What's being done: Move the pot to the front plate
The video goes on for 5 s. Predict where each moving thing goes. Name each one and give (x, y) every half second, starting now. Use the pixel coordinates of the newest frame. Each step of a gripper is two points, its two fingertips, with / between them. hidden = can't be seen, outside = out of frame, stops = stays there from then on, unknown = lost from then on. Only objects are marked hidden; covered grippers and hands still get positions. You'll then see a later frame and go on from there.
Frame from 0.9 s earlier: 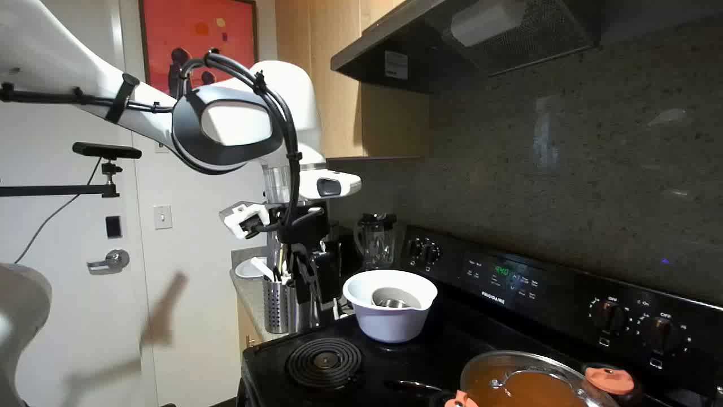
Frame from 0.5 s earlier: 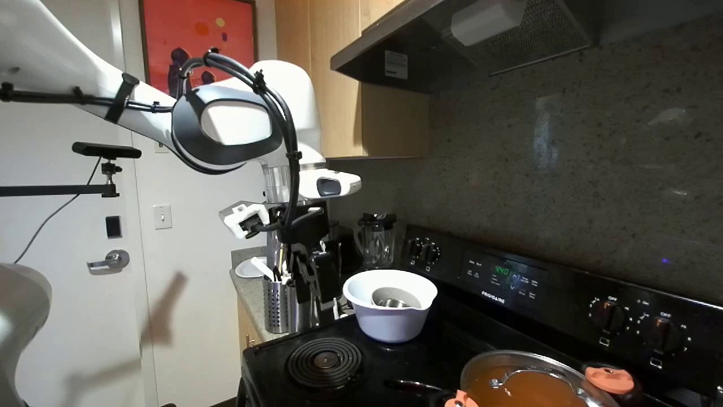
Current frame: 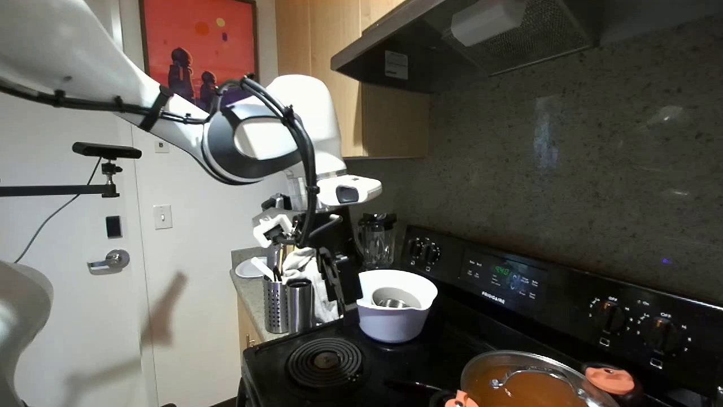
lidded pot with orange clips: (533, 393) (533, 393) (533, 393) (533, 393) (531, 394) (533, 395) (529, 393) (519, 390) (512, 385) (502, 379) (490, 380)
gripper: (354, 321)/(335, 299) (431, 329)/(420, 304) (496, 353)/(488, 325) (508, 392)/(506, 359) (515, 391)/(515, 376) (511, 377)/(511, 372) (506, 371)/(506, 366) (489, 360)/(490, 356) (497, 359)/(499, 355) (498, 342)/(500, 339) (499, 347)/(502, 344)

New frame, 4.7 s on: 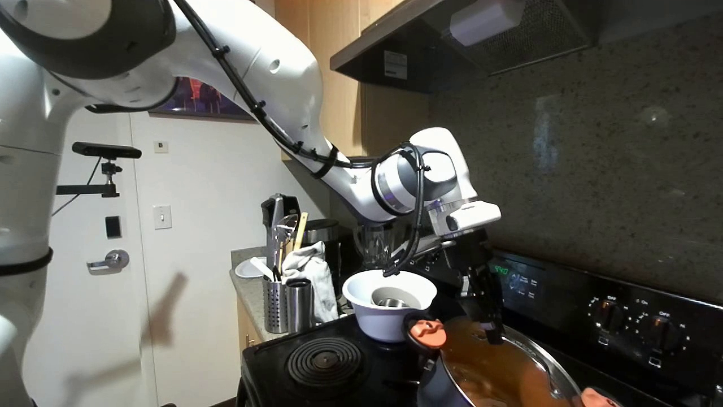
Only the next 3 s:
lidded pot with orange clips: (498, 376) (486, 382) (474, 387) (463, 391) (457, 396) (451, 400) (450, 401)
gripper: (498, 341)/(500, 337) (496, 353)/(499, 350) (475, 362)/(480, 359) (474, 390)/(479, 386) (474, 402)/(480, 398) (459, 388)/(475, 376) (437, 358)/(467, 339)

